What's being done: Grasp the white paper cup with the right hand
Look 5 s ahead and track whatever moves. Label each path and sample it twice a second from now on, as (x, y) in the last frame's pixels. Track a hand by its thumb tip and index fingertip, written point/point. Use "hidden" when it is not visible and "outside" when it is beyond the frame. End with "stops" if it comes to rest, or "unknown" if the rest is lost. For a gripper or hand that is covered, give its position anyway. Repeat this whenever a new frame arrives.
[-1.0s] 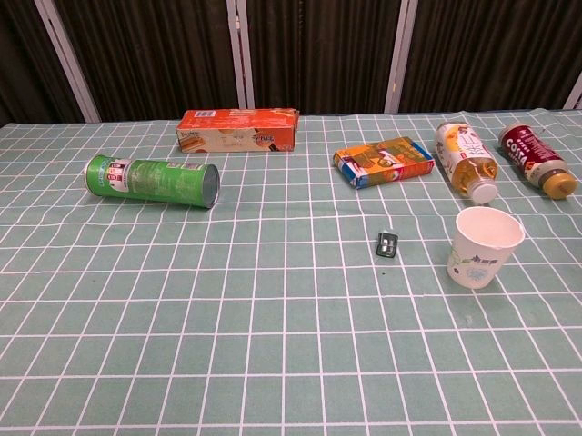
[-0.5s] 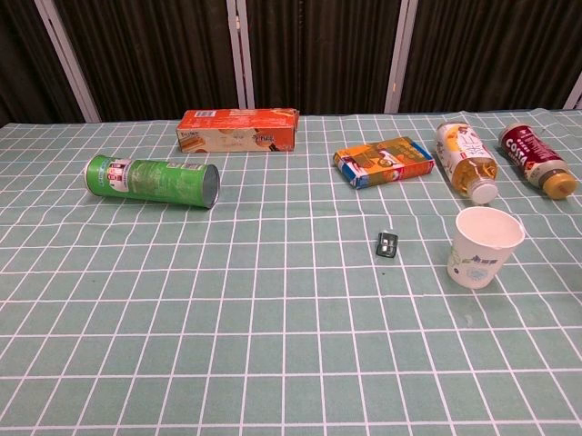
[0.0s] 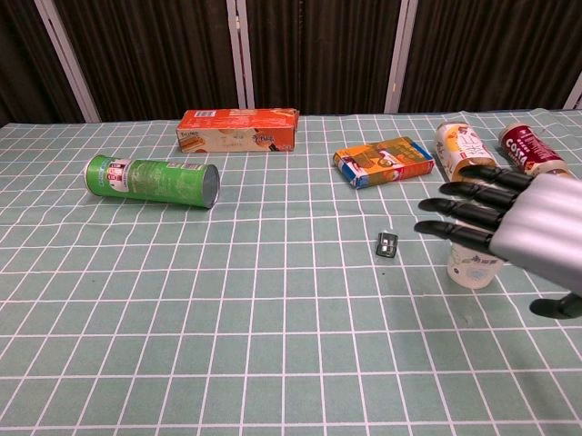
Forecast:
white paper cup: (483, 247) (483, 247) (488, 243) (490, 242) (479, 251) (478, 276) (476, 280) (476, 280) (476, 280) (473, 277) (460, 263)
right robot hand: (531, 307)/(416, 227) (501, 292)/(402, 246) (502, 276)/(432, 239) (495, 275)/(435, 231) (469, 284)/(419, 223) (478, 310)/(420, 240) (516, 325)/(423, 243) (502, 332)/(403, 263) (489, 318)/(397, 253) (475, 307)/(408, 257) (453, 288)/(408, 247)

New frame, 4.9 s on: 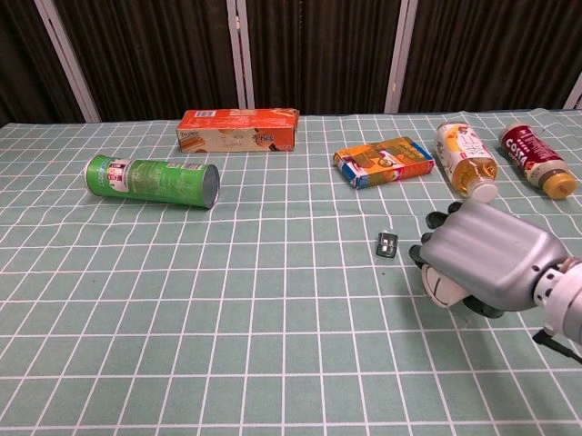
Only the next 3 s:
white paper cup: (469, 273) (421, 223) (376, 195) (374, 204) (389, 219) (396, 226) (396, 226)
right robot hand: (464, 300)/(415, 260) (408, 240)/(383, 198) (356, 202)/(351, 161) (353, 207)/(355, 167) (371, 221)/(364, 175) (415, 230)/(404, 139) (543, 213)/(509, 89)

